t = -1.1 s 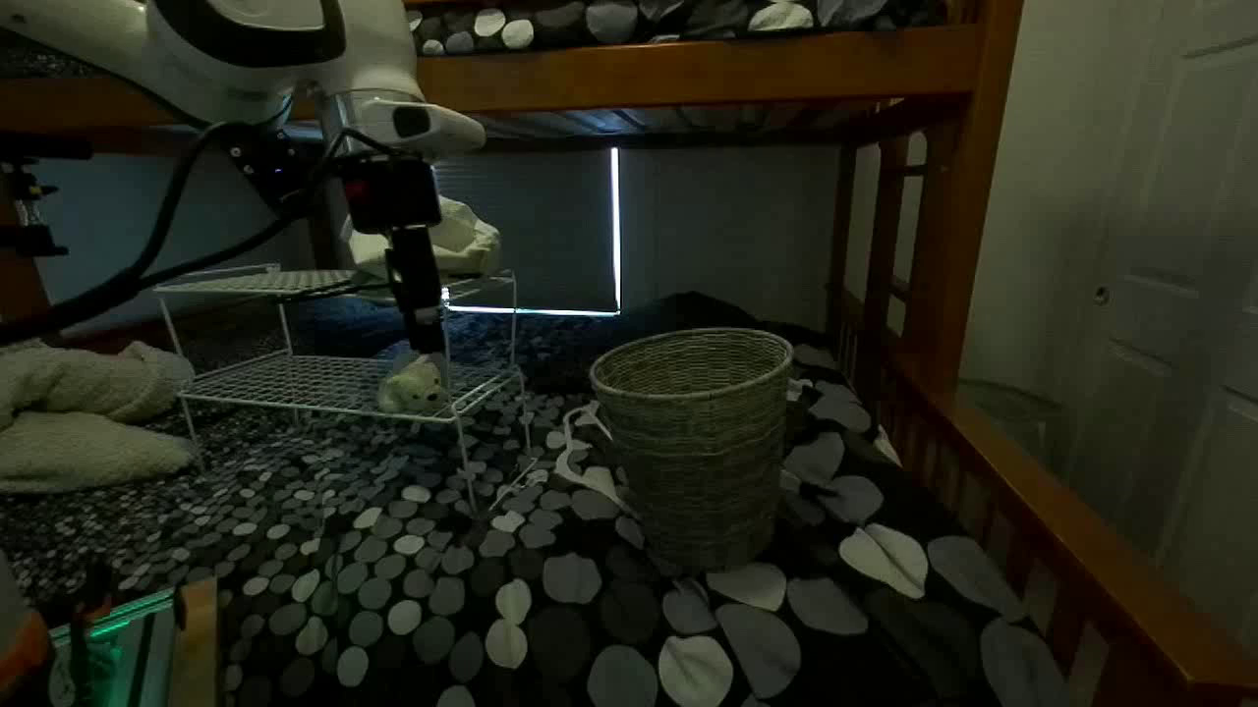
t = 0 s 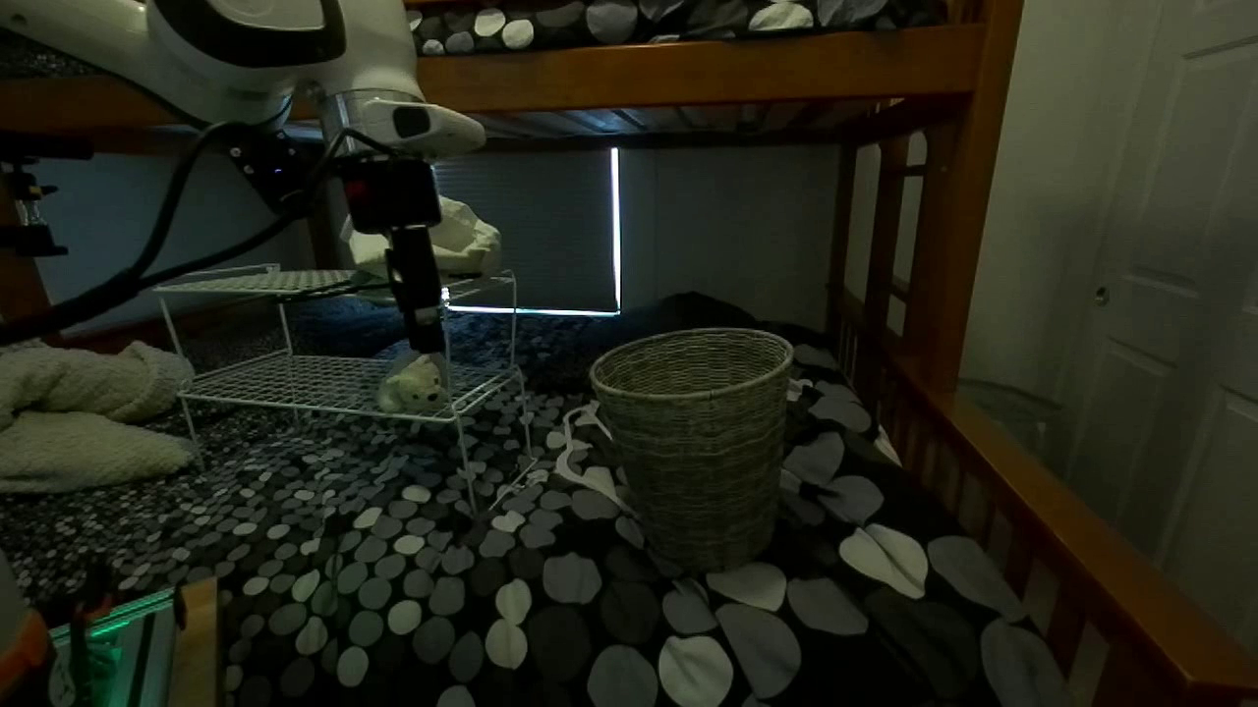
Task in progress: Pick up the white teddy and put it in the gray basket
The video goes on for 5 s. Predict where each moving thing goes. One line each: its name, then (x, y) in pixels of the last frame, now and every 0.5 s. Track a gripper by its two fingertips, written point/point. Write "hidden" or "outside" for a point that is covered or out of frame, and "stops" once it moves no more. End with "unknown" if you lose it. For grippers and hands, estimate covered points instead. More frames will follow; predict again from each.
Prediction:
gripper: (433, 352)/(423, 349) (433, 352)/(423, 349) (472, 338)/(444, 336) (459, 346)/(422, 338) (460, 345)/(423, 336) (417, 349)/(370, 333) (365, 374)/(308, 353) (398, 379)/(336, 375) (412, 368)/(352, 366) (421, 369)/(363, 371) (433, 371)/(378, 375)

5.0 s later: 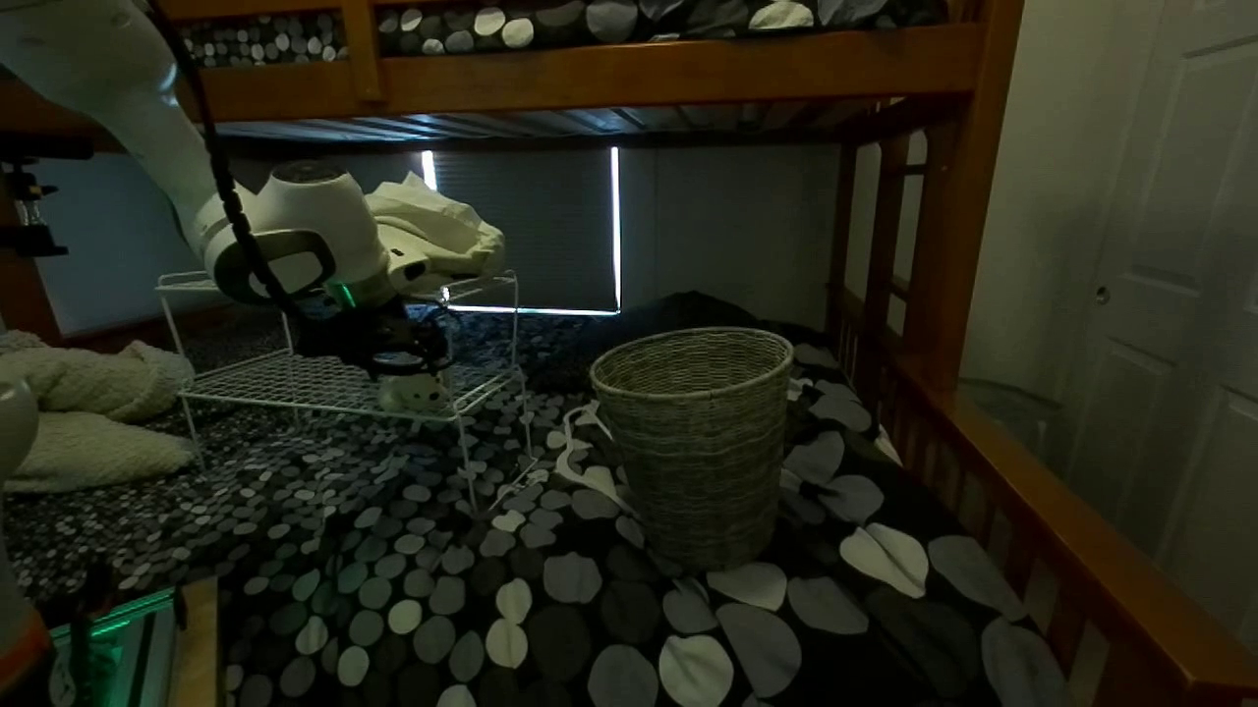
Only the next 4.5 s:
white teddy bear: (413, 383) (413, 383) (410, 383) (388, 384) (376, 389) (381, 379) (405, 378) (456, 344) (568, 295) (692, 259)
gripper: (433, 371)/(378, 375) (434, 373)/(409, 375) (420, 380)/(411, 380) (387, 374)/(378, 375) (390, 375)/(382, 374) (375, 345)/(366, 345) (394, 353)/(388, 353) (426, 316)/(421, 316) (548, 260)/(543, 261) (679, 231)/(670, 231)

